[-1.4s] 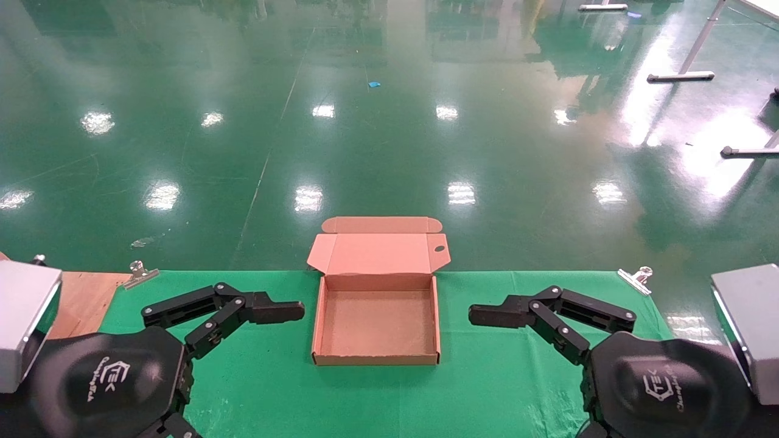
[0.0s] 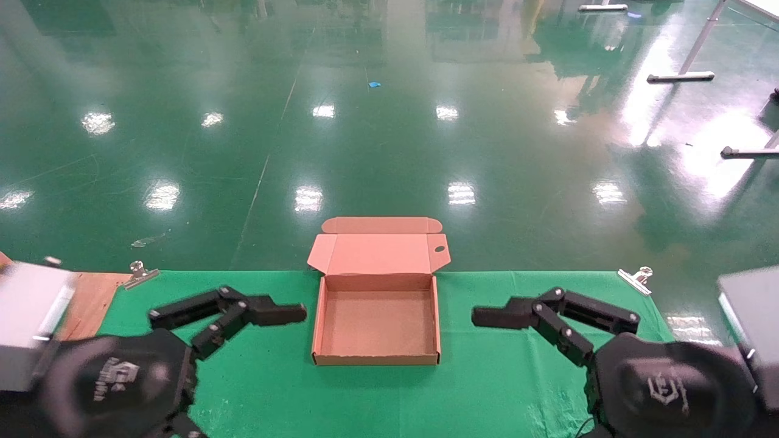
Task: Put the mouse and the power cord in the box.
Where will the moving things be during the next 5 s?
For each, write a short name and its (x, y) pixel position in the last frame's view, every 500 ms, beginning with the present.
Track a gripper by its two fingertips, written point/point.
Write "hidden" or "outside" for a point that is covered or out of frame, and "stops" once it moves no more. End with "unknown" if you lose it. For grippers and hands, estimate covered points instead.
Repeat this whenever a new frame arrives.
bundled black power cord: hidden hidden hidden hidden hidden hidden (207, 437) (197, 428) (233, 379) (299, 318) (335, 320)
black wired mouse: hidden hidden hidden hidden hidden hidden hidden (621, 433) (534, 364) (486, 329) (468, 322)
robot's left gripper: (292, 433)/(292, 335) outside/(277, 387) outside/(209, 417) outside/(182, 431) outside/(175, 435) outside outside outside/(179, 434) (214, 371)/(217, 360) (279, 317)/(282, 305) (314, 314)/(318, 303)
robot's right gripper: outside/(472, 375) outside/(519, 422) outside/(562, 413) outside/(555, 417) outside/(546, 420) outside/(546, 434) outside (554, 437)/(552, 431) (528, 361)/(526, 356) (467, 308)/(466, 303) (456, 299)/(454, 295)

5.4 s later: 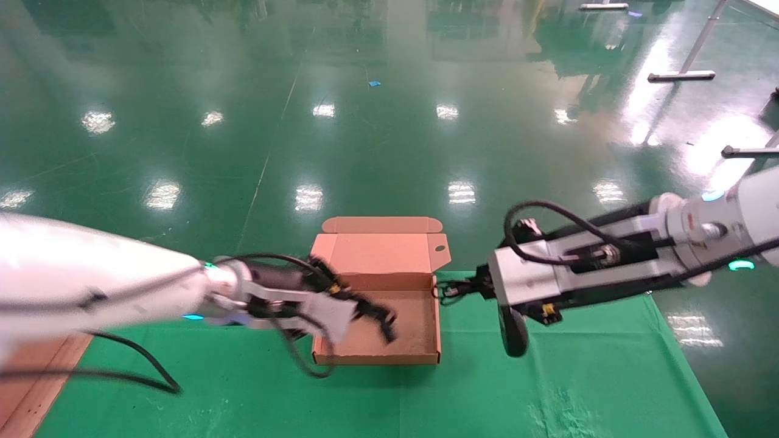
bundled black power cord: (355, 305) (379, 293) (379, 305) (384, 313) stops
black wired mouse: (509, 325) (508, 353) (508, 355) (497, 348) (470, 323) (414, 321) (374, 333) (379, 336) stops
robot's left gripper: (346, 293)/(349, 283) (376, 296)/(377, 288) (377, 314)/(378, 307) (376, 315)/(378, 302) (361, 302)/(364, 270) (280, 292)/(274, 242) (223, 304)/(213, 253) (220, 304)/(210, 253) (221, 304)/(211, 253) (237, 303)/(224, 249) (266, 309)/(249, 248)
robot's right gripper: (481, 303)/(480, 298) (506, 329)/(504, 324) (516, 341)/(515, 336) (503, 340)/(501, 335) (452, 301)/(451, 296) (375, 301)/(374, 297) (354, 318)/(353, 314) (374, 313)/(373, 309) (375, 317)/(372, 306) (376, 346)/(373, 315) (371, 384)/(378, 334)

